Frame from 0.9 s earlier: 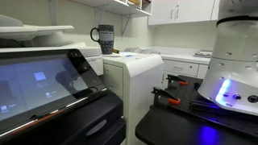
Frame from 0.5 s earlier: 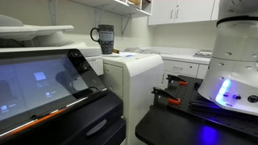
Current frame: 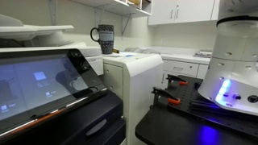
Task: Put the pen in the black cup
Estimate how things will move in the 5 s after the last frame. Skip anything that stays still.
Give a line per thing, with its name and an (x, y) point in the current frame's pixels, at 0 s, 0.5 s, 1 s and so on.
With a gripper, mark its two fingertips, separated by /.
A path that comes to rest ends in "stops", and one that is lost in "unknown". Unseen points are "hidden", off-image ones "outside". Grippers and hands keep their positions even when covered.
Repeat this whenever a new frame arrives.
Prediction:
gripper: outside outside outside (113, 5)/outside (113, 16)/(100, 12) (121, 27)/(109, 26) (121, 40)/(108, 41) (122, 45)/(110, 46) (120, 48)/(110, 49) (116, 50)/(111, 51) (114, 50)/(112, 50)

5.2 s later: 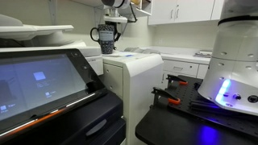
yellow pen: (108, 46) (110, 35) (113, 26) (113, 25) (109, 20) (106, 12) (103, 6) (98, 10) (97, 14) (100, 23) (103, 31)
gripper: (113, 47)/(110, 47) (111, 36)/(108, 36) (111, 26)/(109, 25) (112, 25)/(110, 25) (107, 19)/(105, 19) (101, 7)/(100, 6) (97, 1)/outside (94, 7)/(95, 5) (95, 13)/(96, 12) (96, 13)/(99, 7) (106, 7)/outside

